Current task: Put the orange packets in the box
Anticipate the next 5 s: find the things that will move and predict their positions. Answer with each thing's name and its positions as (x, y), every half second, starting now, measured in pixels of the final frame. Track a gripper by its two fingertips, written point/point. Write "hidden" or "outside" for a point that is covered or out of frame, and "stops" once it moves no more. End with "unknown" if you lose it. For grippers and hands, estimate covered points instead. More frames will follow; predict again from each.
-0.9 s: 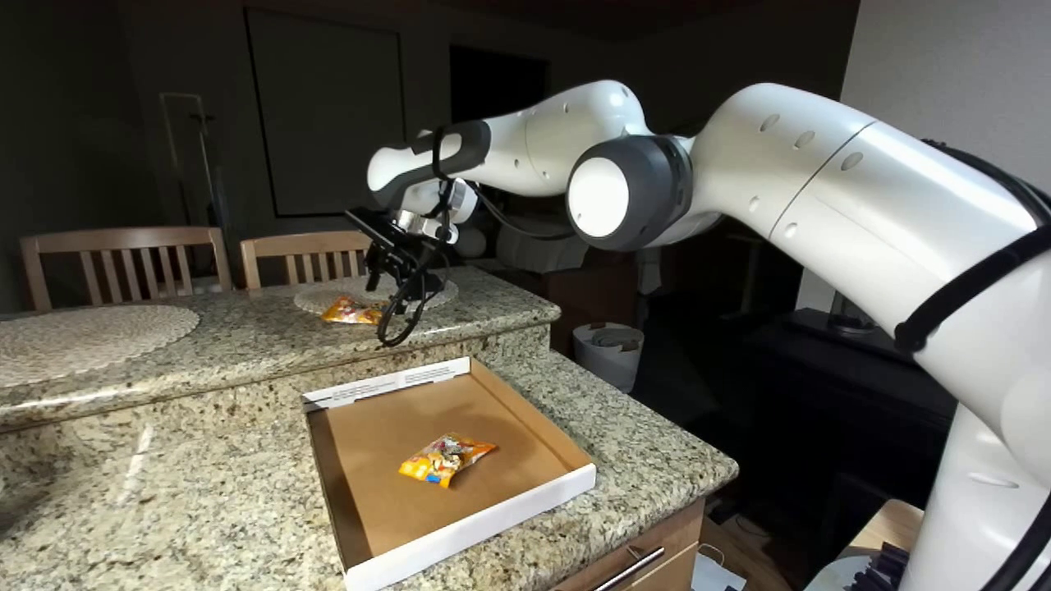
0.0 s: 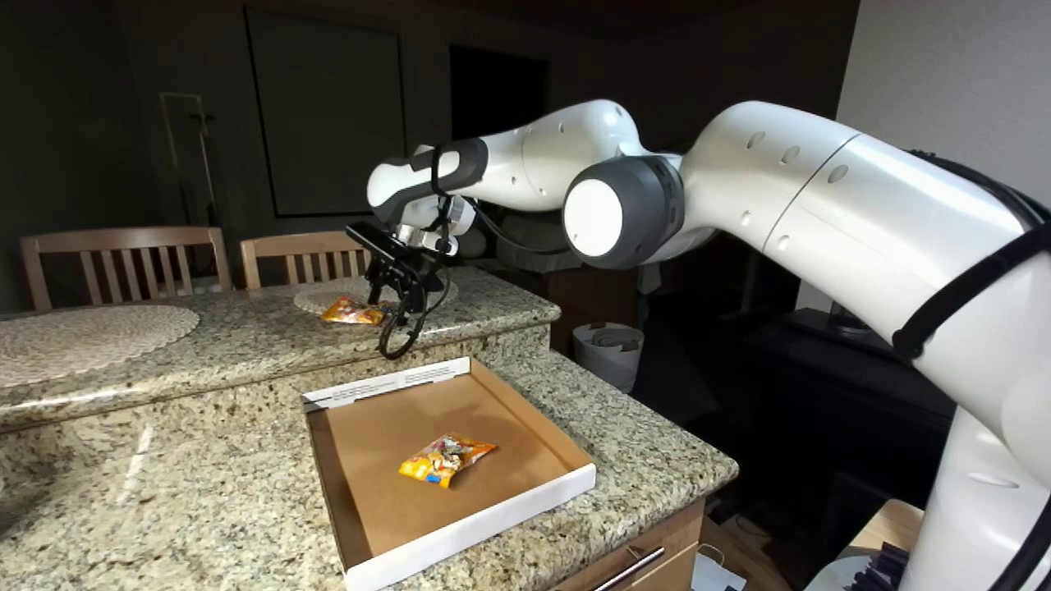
orange snack packet: (351, 312) (351, 312) (351, 312) (350, 312) (348, 312) (351, 312) (363, 314) (378, 316) (398, 329) (413, 367) (424, 396)
gripper: (401, 326)/(375, 305) (404, 328)/(383, 314) (403, 327)/(388, 318) (396, 332)/(368, 316) (385, 325)/(358, 305) (384, 335)/(356, 315) (402, 334)/(373, 320) (409, 335)/(382, 324) (434, 345)/(403, 339) (454, 343)/(417, 354) (431, 297)/(398, 300)

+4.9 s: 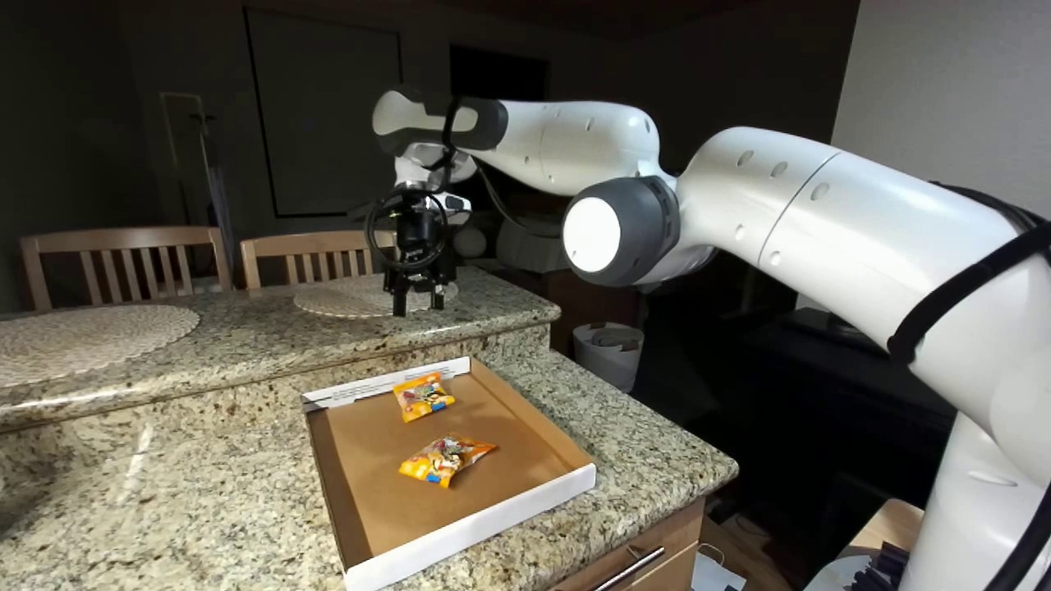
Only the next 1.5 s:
gripper: (437, 310)/(403, 317) (414, 272)/(385, 267) (403, 254)/(372, 241) (404, 242)/(371, 227)

